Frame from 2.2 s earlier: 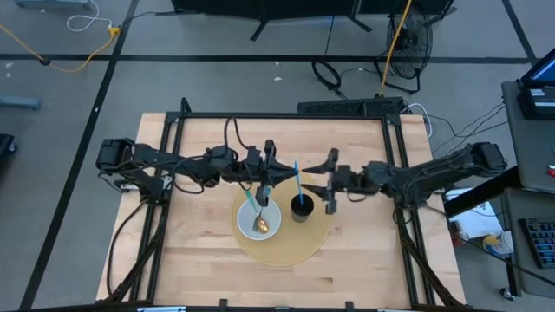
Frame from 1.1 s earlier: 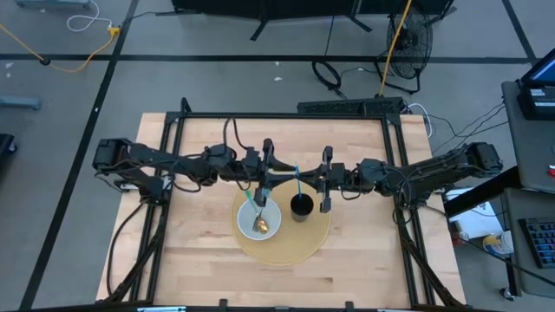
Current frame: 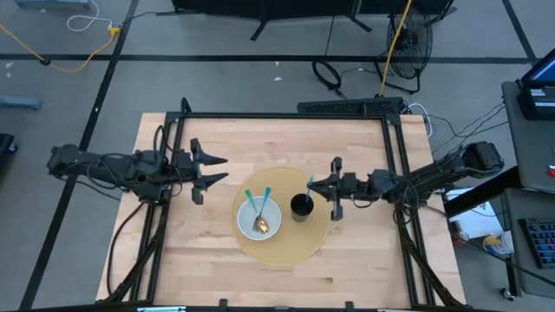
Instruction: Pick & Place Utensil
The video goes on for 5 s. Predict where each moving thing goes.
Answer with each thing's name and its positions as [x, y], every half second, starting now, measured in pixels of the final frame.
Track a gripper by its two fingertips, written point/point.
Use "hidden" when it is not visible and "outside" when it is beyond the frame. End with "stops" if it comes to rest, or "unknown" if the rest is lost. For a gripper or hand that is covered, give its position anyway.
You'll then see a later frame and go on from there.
robot's right gripper: [307, 184]/[307, 184] [318, 186]/[318, 186] [303, 191]/[303, 190] [299, 195]/[299, 195] [298, 196]/[298, 194] [301, 197]/[302, 185] [319, 180]/[321, 164] [338, 176]/[340, 159] [345, 192]/[344, 178] [346, 184]/[346, 173] [345, 183]/[345, 174]

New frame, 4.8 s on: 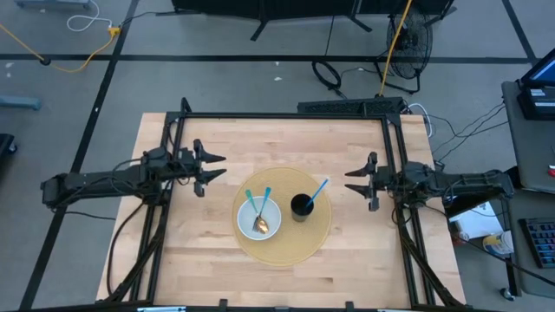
robot's left gripper: [226, 159]/[227, 170] [225, 161]/[226, 171] [226, 165]/[227, 176] [220, 166]/[221, 177] [216, 170]/[216, 181] [217, 176]/[217, 188] stops

